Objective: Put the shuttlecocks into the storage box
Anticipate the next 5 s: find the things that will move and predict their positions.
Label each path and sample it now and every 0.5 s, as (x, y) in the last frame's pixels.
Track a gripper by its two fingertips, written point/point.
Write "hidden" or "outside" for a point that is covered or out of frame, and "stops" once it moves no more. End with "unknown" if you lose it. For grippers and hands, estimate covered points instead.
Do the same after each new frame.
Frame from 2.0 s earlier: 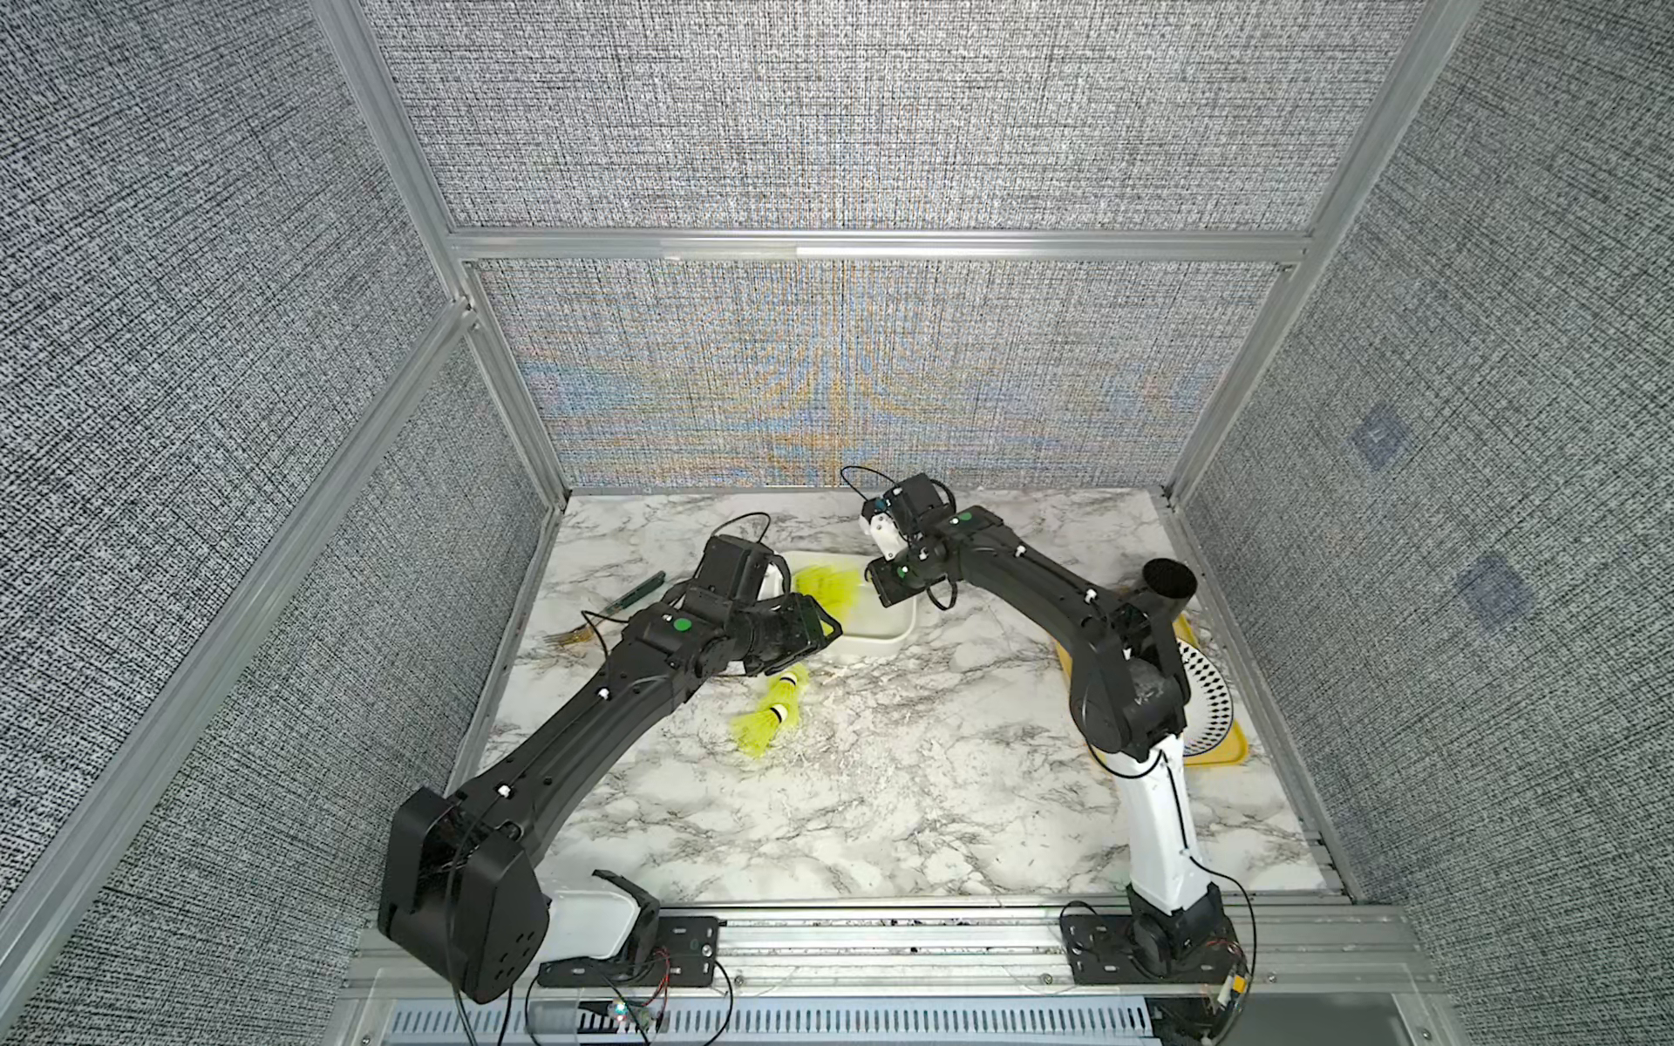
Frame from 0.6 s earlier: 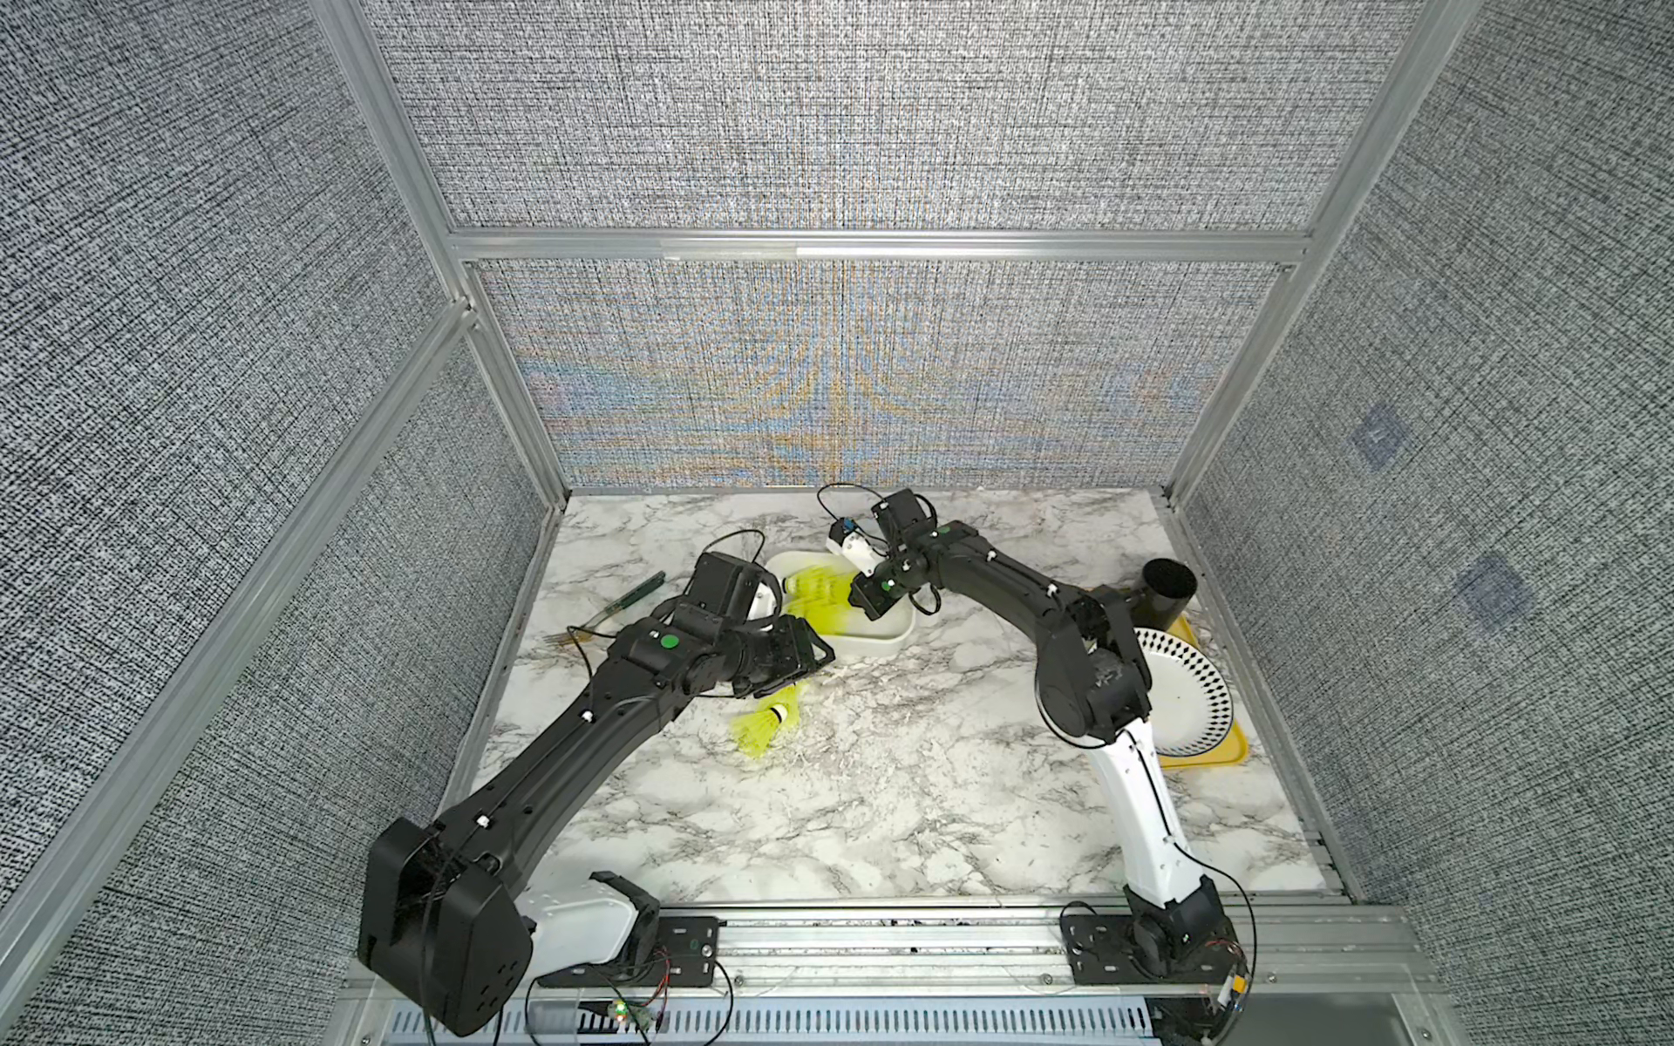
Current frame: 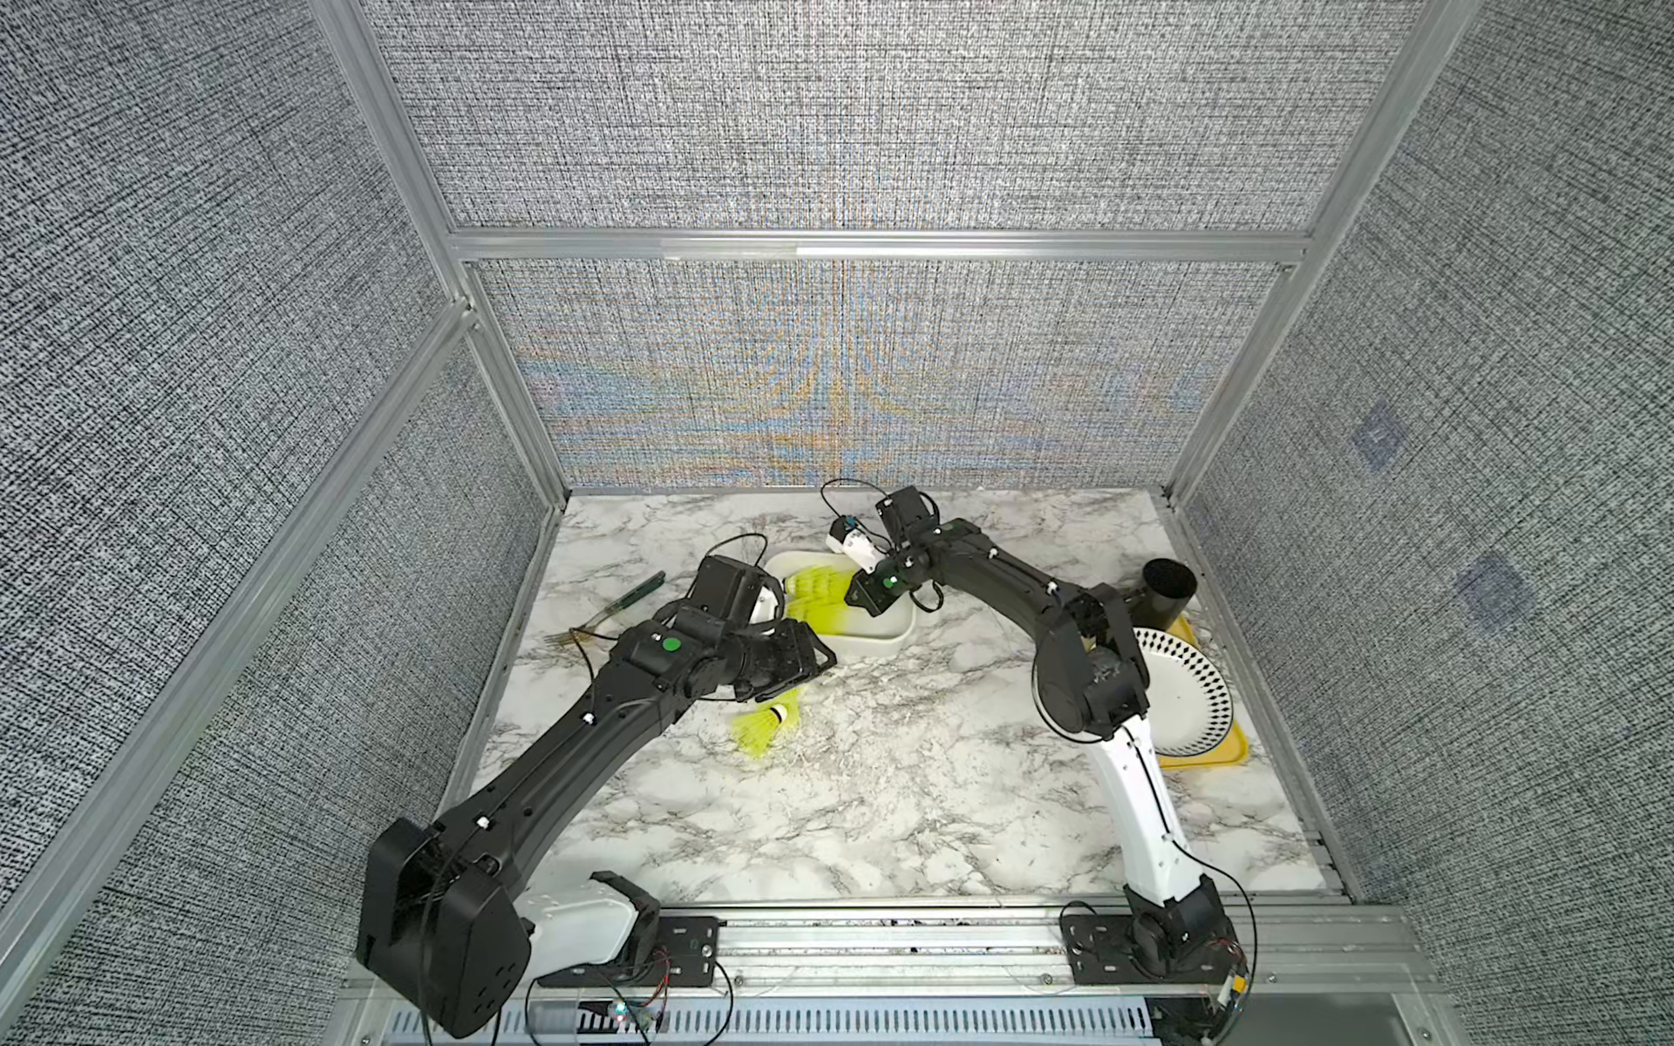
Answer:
robot's left gripper: (805, 672)/(834, 659) (803, 676)/(833, 662) (801, 681)/(830, 667) (796, 686)/(825, 673) (776, 705)/(806, 692) (736, 749)/(765, 735) (708, 778)/(737, 761) (703, 787)/(731, 769) (700, 787)/(729, 769) (701, 785)/(730, 767) (714, 776)/(742, 759)
robot's right gripper: (847, 600)/(850, 598) (849, 600)/(856, 593) (859, 601)/(867, 594) (865, 594)/(874, 586) (852, 604)/(862, 595) (809, 678)/(820, 666) (786, 697)/(798, 685) (789, 699)/(801, 687) (795, 671)/(807, 660) stops

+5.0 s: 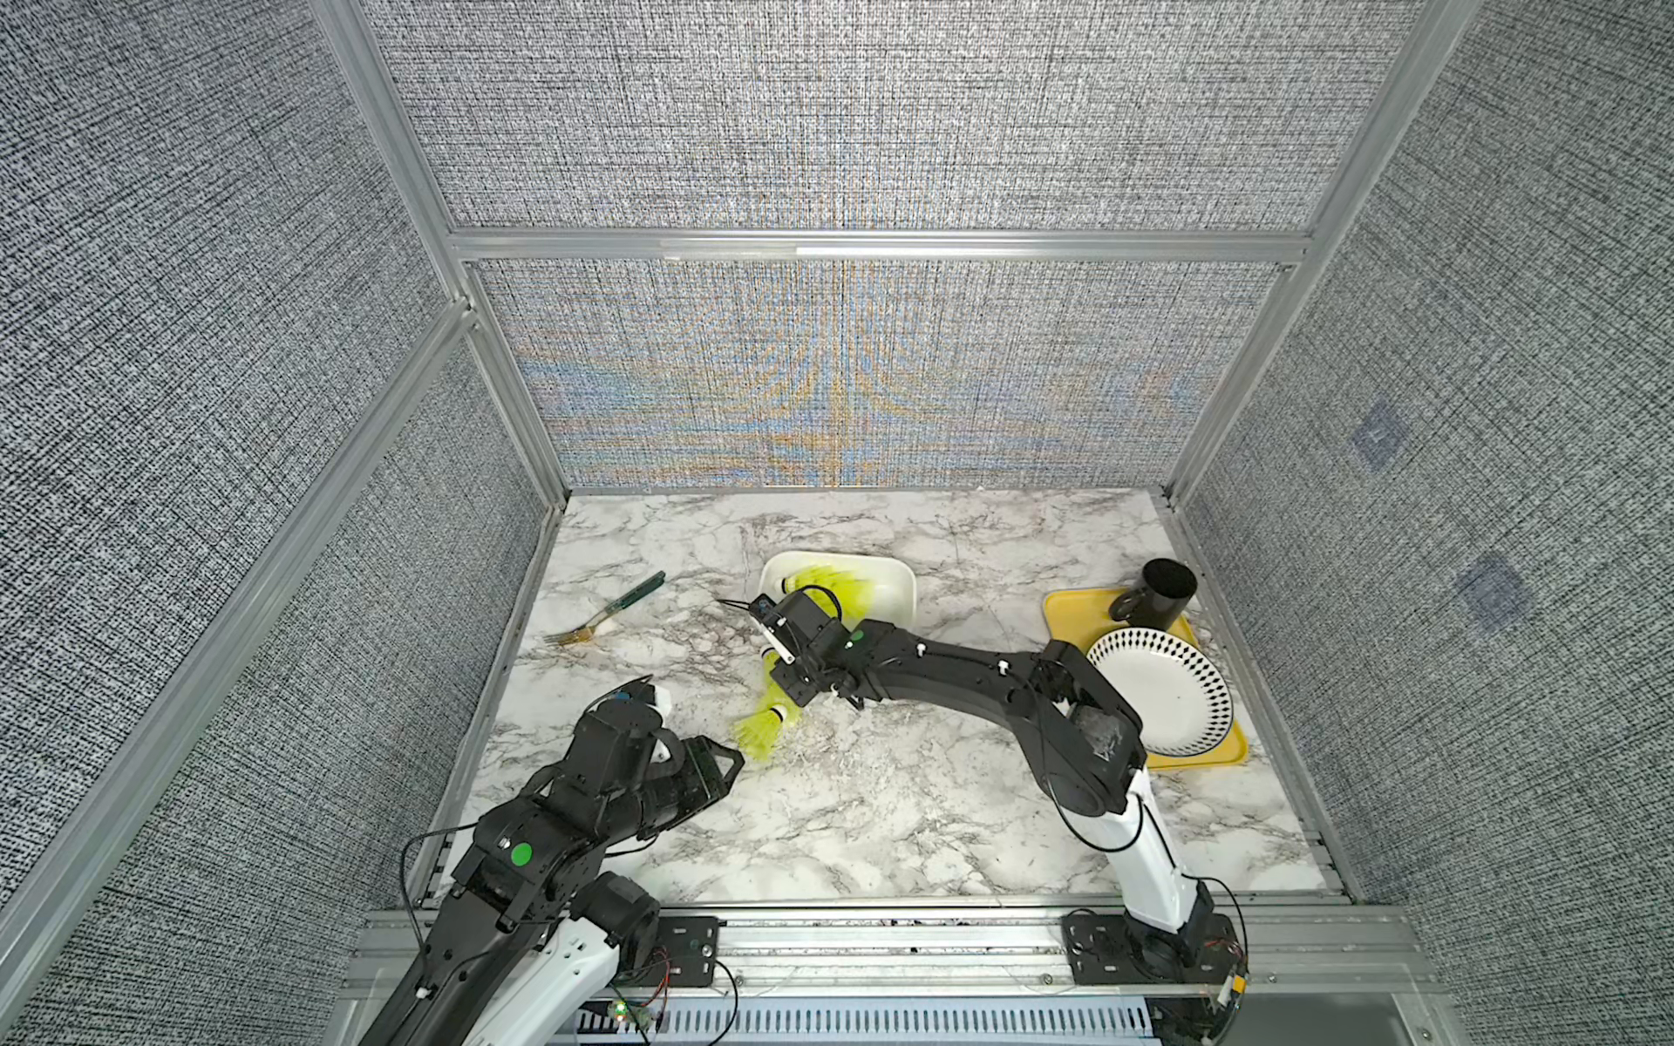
yellow shuttlecock: (779, 669) (779, 669) (779, 669) (779, 669) (779, 669) (778, 668) (777, 665) (774, 656) (751, 631) (791, 592) (867, 567)
yellow shuttlecock: (761, 730) (761, 730) (761, 730) (761, 730) (761, 730) (761, 730) (767, 732) (790, 737) (812, 738) stops
robot's left gripper: (714, 776)/(742, 759) (714, 773)/(742, 756) (711, 774)/(739, 757) (711, 774)/(739, 758) (713, 775)/(741, 760) (712, 775)/(740, 760) (712, 775)/(740, 760) (713, 777)/(740, 762) (716, 771)/(744, 755) (728, 746)/(755, 731) (764, 702)/(790, 688)
robot's right gripper: (788, 667)/(799, 657) (783, 670)/(803, 659) (777, 674)/(792, 685) (768, 655)/(775, 670) (768, 654)/(775, 667) (772, 659)/(778, 669) (779, 655)/(780, 657) (780, 647)/(780, 647) (754, 627)/(754, 627) (757, 568)/(757, 568) (875, 566)/(875, 566)

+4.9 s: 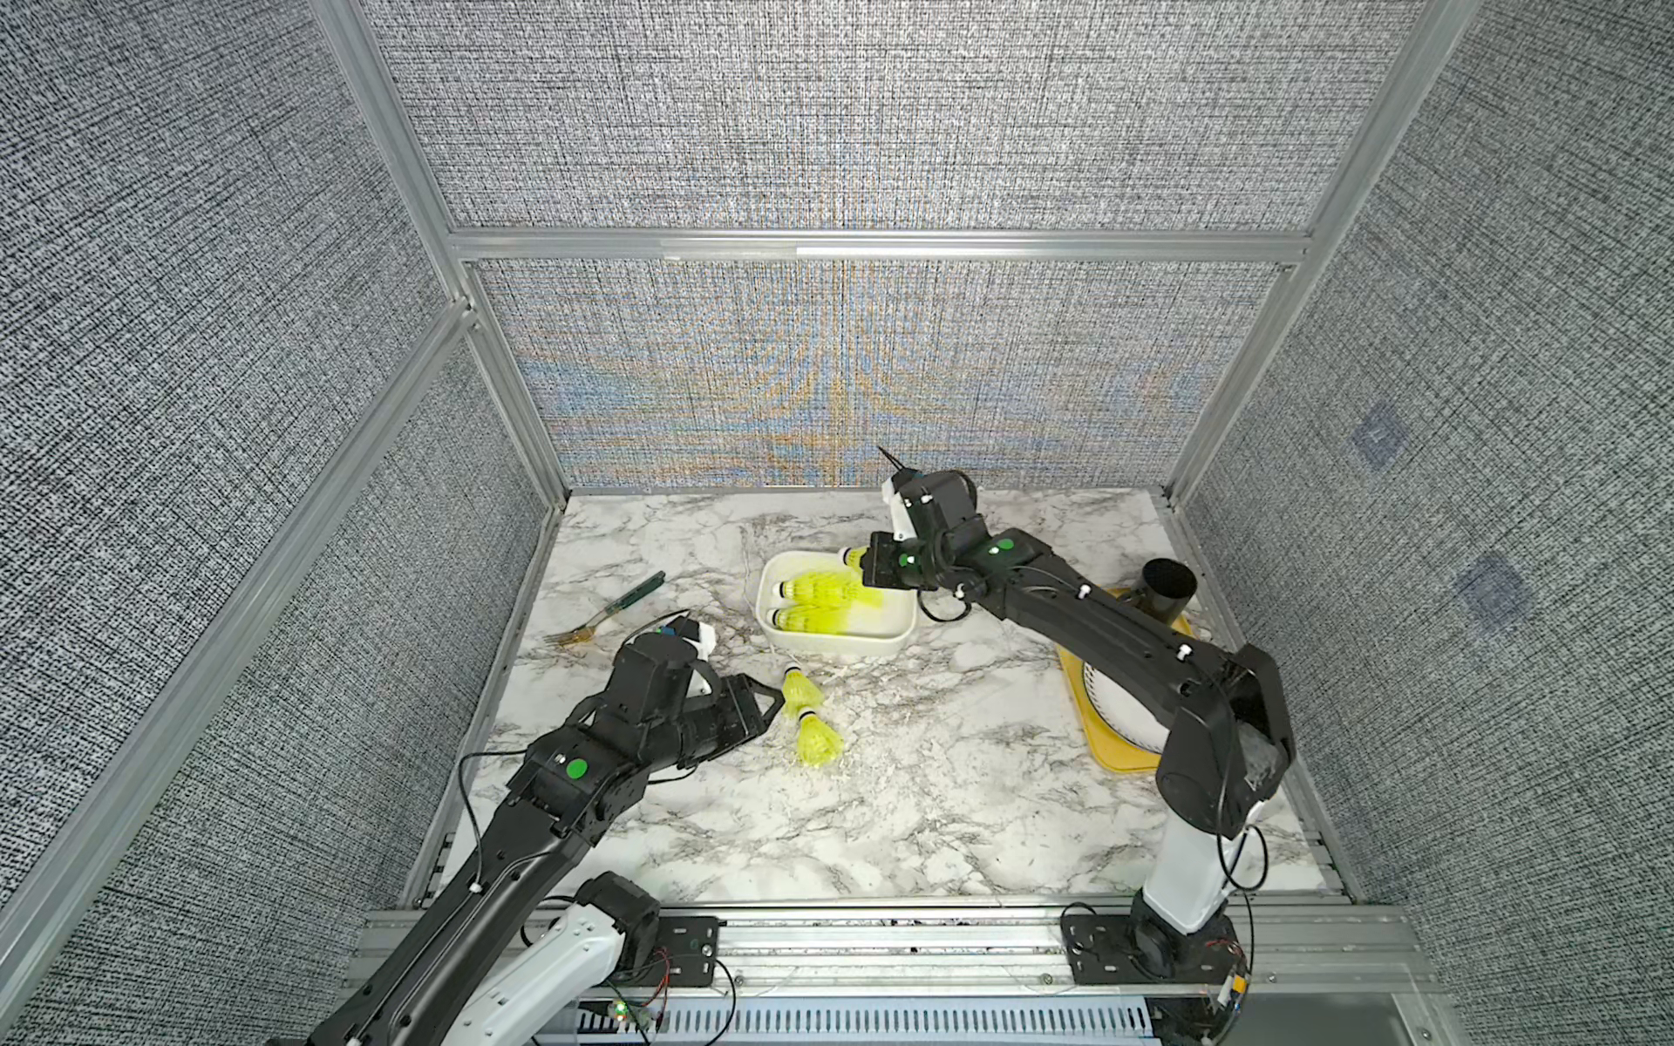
yellow shuttlecock: (863, 560) (884, 596) (866, 609) (855, 607) (849, 605) (845, 604) (843, 604) (843, 603) (848, 598) stops
robot's left gripper: (755, 712)/(782, 698) (797, 678)/(823, 665) (814, 668)/(841, 655) (814, 667)/(840, 654) (809, 667)/(836, 654) (807, 669)/(833, 656) (808, 671)/(834, 658) (809, 672)/(835, 660) (806, 674)/(833, 662) (790, 680)/(819, 667) (770, 710)/(801, 701)
robot's right gripper: (860, 561)/(860, 561) (886, 599)/(886, 599) (868, 610)/(868, 610) (854, 617)/(854, 617) (844, 612)/(844, 612) (840, 617)/(840, 617) (839, 620)/(839, 620) (837, 615)/(845, 616) (844, 606)/(855, 607) (857, 597)/(869, 599) (856, 681)/(869, 686)

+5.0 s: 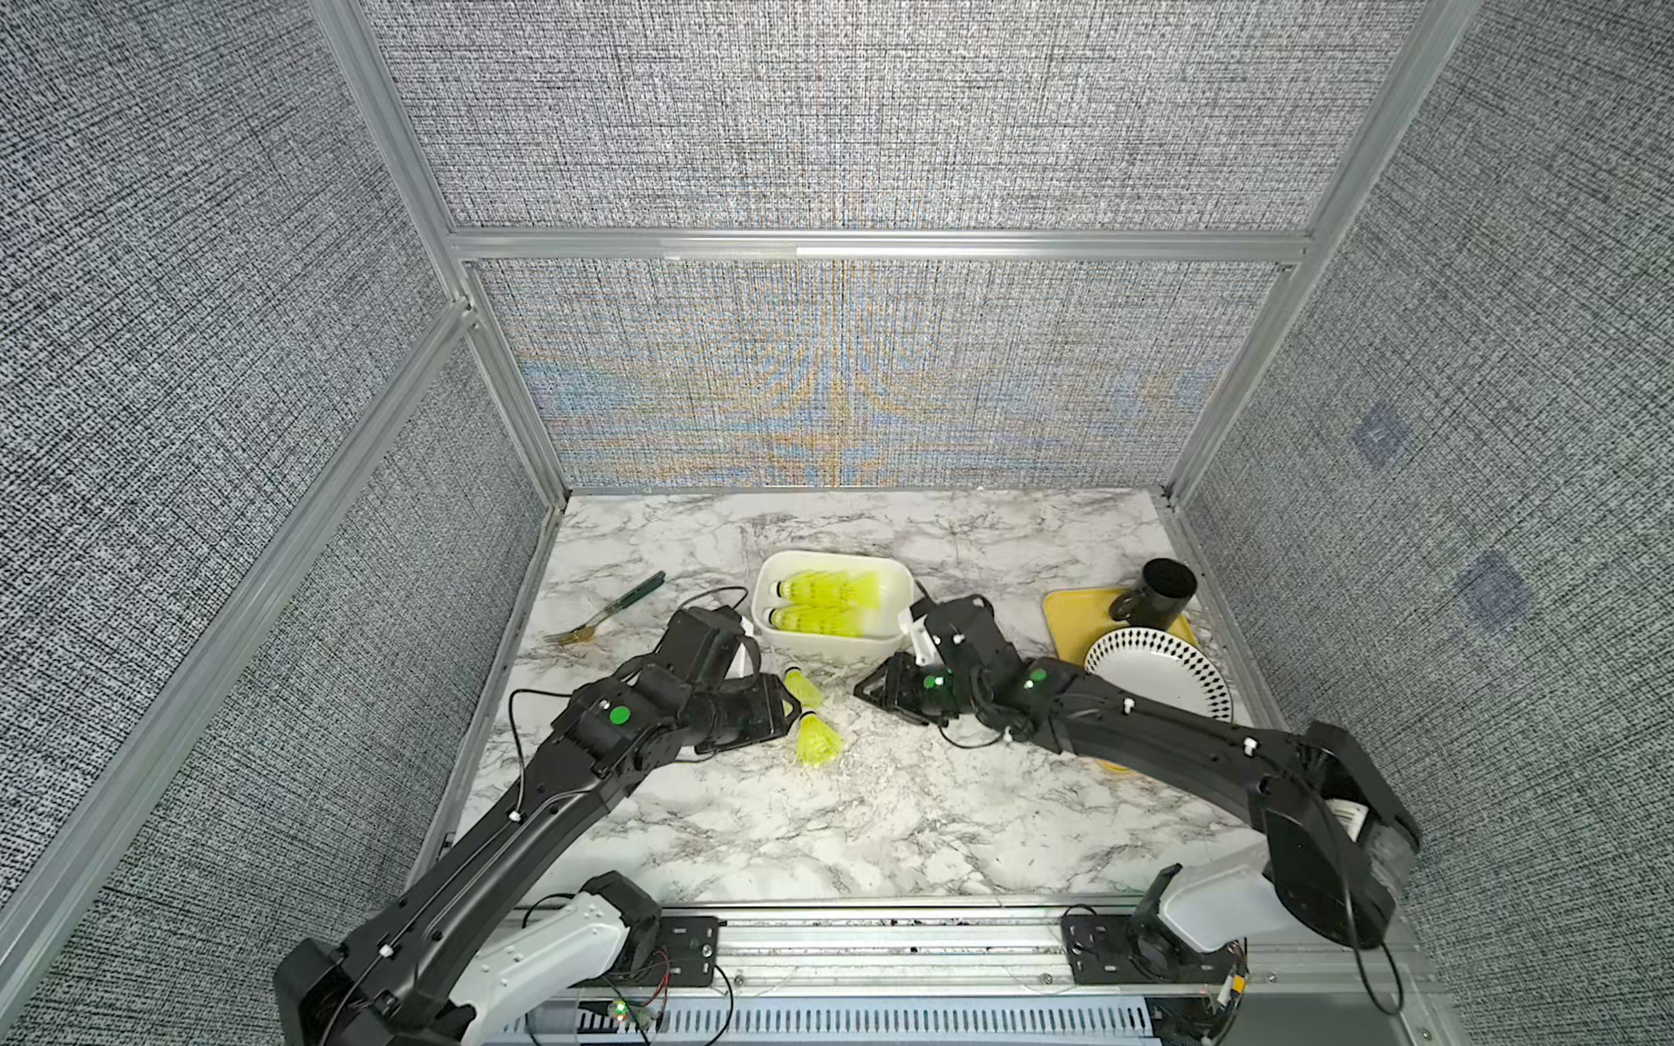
yellow shuttlecock: (816, 737) (816, 737) (816, 737) (814, 740) (814, 739) (823, 725) (857, 670) (913, 594) (897, 590) (888, 593) (882, 590)
robot's left gripper: (768, 717)/(799, 708) (745, 795)/(775, 789) (733, 811)/(762, 806) (720, 823)/(749, 817) (719, 822)/(748, 816) (727, 815)/(755, 809) (762, 778)/(788, 771) (782, 707)/(810, 696) (802, 674)/(830, 662) stops
robot's right gripper: (855, 691)/(868, 696) (825, 752)/(836, 768) (807, 735)/(816, 752) (798, 722)/(804, 736) (802, 734)/(805, 739) (807, 726)/(807, 726) (862, 670)/(863, 670) (910, 606)/(911, 606) (892, 587)/(893, 587) (890, 600)/(890, 600) (880, 594)/(881, 594)

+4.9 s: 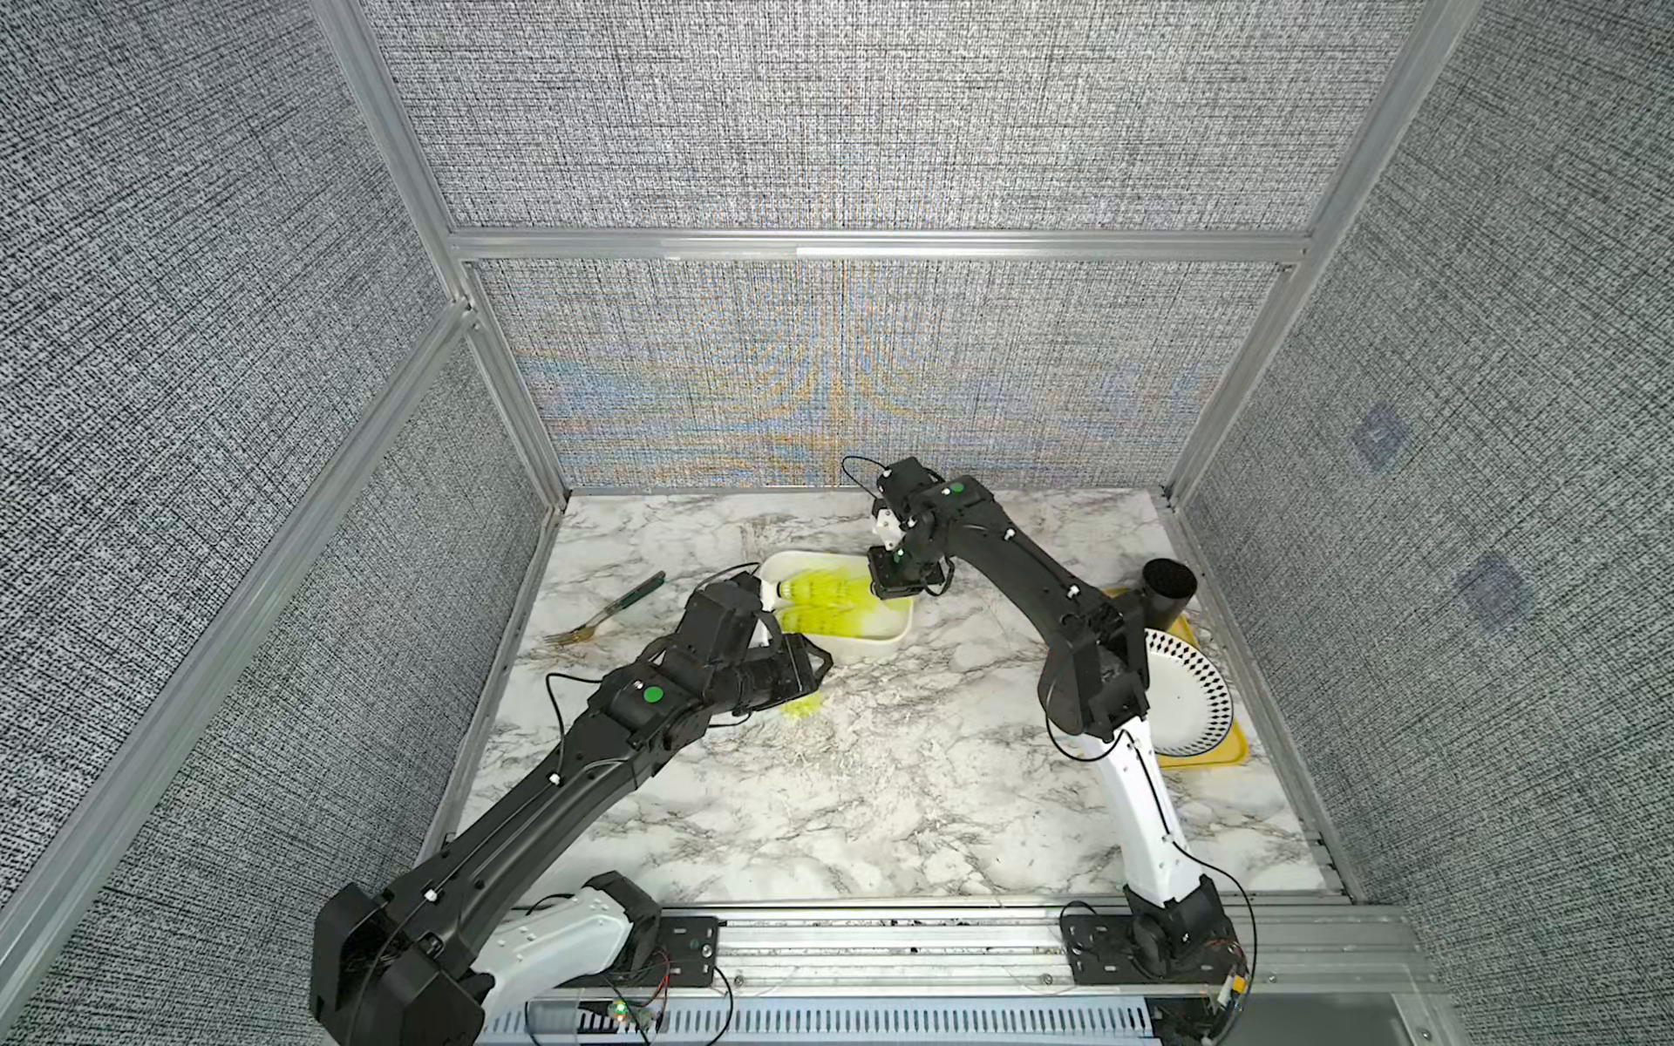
robot's left gripper: (802, 670)/(830, 660) (801, 673)/(829, 662) (805, 664)/(833, 654) (802, 666)/(831, 656) (802, 667)/(830, 657) (798, 674)/(826, 664) (797, 675)/(826, 666) (799, 677)/(827, 667) (798, 679)/(826, 669) (797, 678)/(825, 669) (779, 696)/(809, 689)
robot's right gripper: (883, 594)/(883, 594) (874, 590)/(875, 590) (875, 596)/(876, 596) (865, 597)/(866, 597) (863, 599)/(863, 599) (855, 595)/(856, 595) (853, 601)/(854, 601) (858, 595)/(868, 594) (871, 590)/(887, 589) (875, 589)/(893, 589) (854, 612)/(874, 614)

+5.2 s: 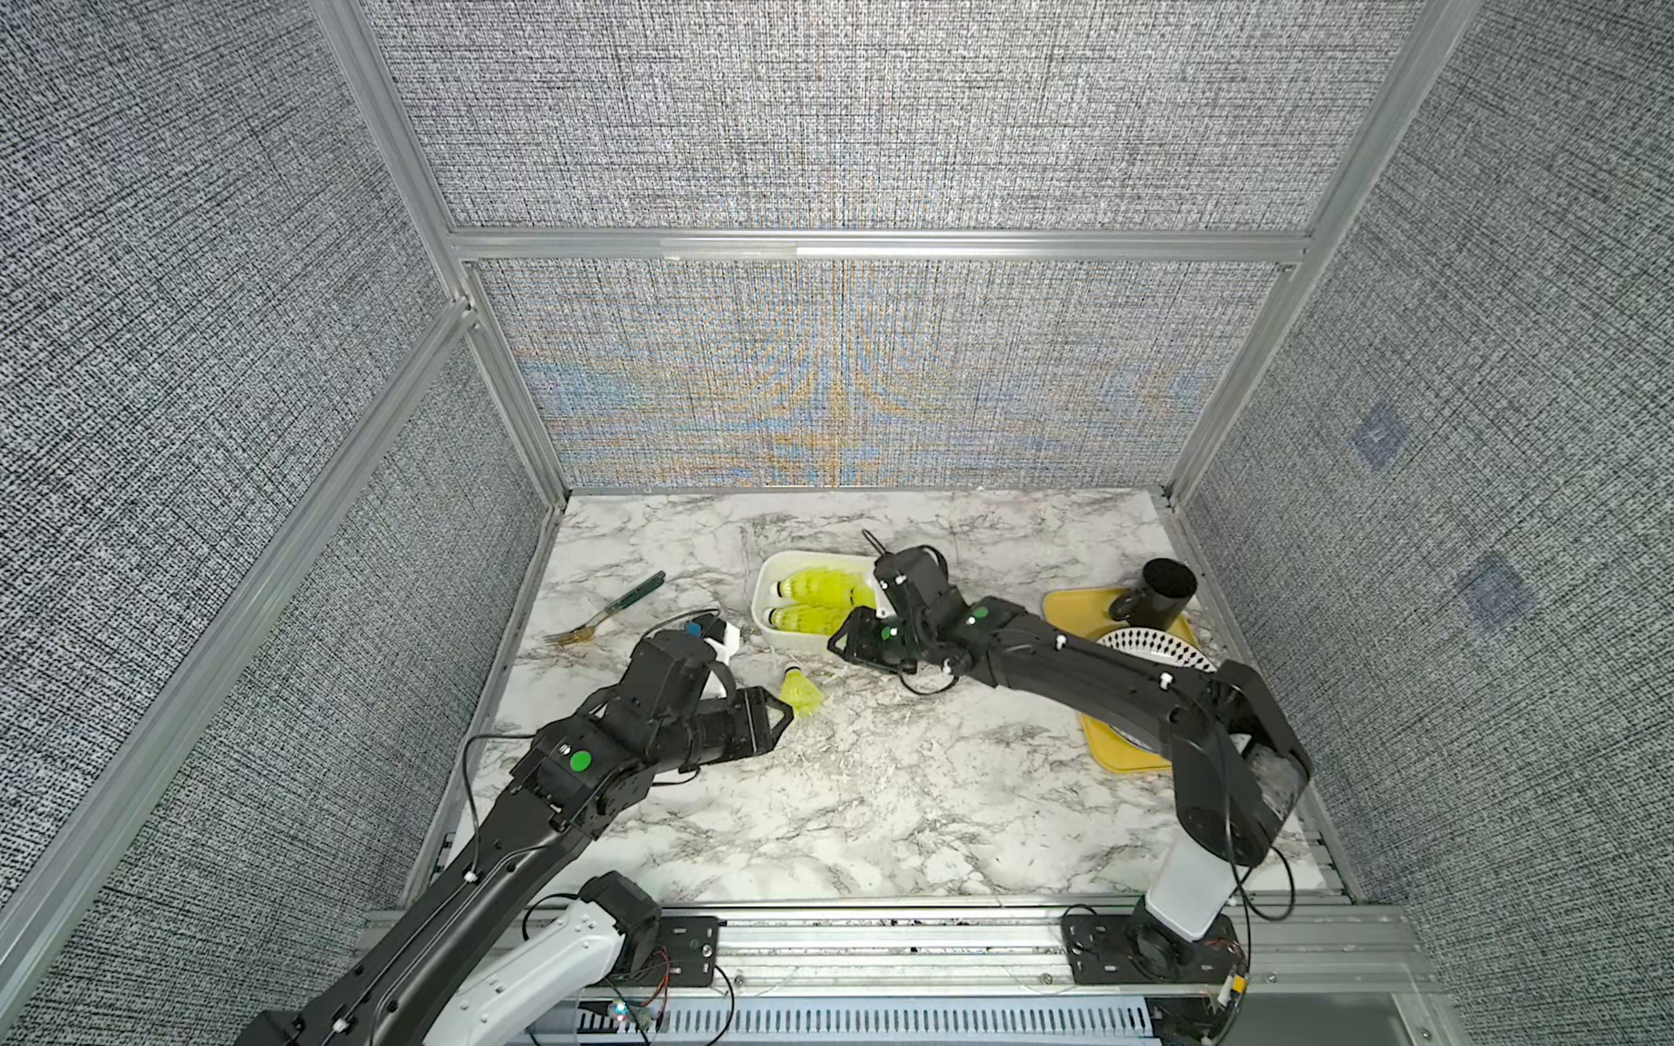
yellow shuttlecock: (800, 690) (800, 690) (798, 692) (795, 693) (798, 693) (800, 690) (808, 659) (827, 618) (865, 603) stops
robot's left gripper: (761, 720)/(791, 713) (723, 765)/(755, 762) (690, 794)/(724, 792) (688, 798)/(723, 796) (689, 797)/(724, 795) (692, 796)/(726, 793) (701, 789)/(735, 786) (733, 755)/(766, 751) (772, 704)/(805, 699) (791, 682)/(822, 675) (796, 678)/(827, 671)
robot's right gripper: (830, 644)/(849, 649) (804, 692)/(818, 708) (790, 691)/(800, 714) (784, 676)/(794, 704) (790, 683)/(793, 693) (797, 685)/(797, 686) (793, 672)/(793, 672) (821, 623)/(821, 623) (874, 613)/(874, 613) (878, 615)/(878, 615) (890, 605)/(890, 605)

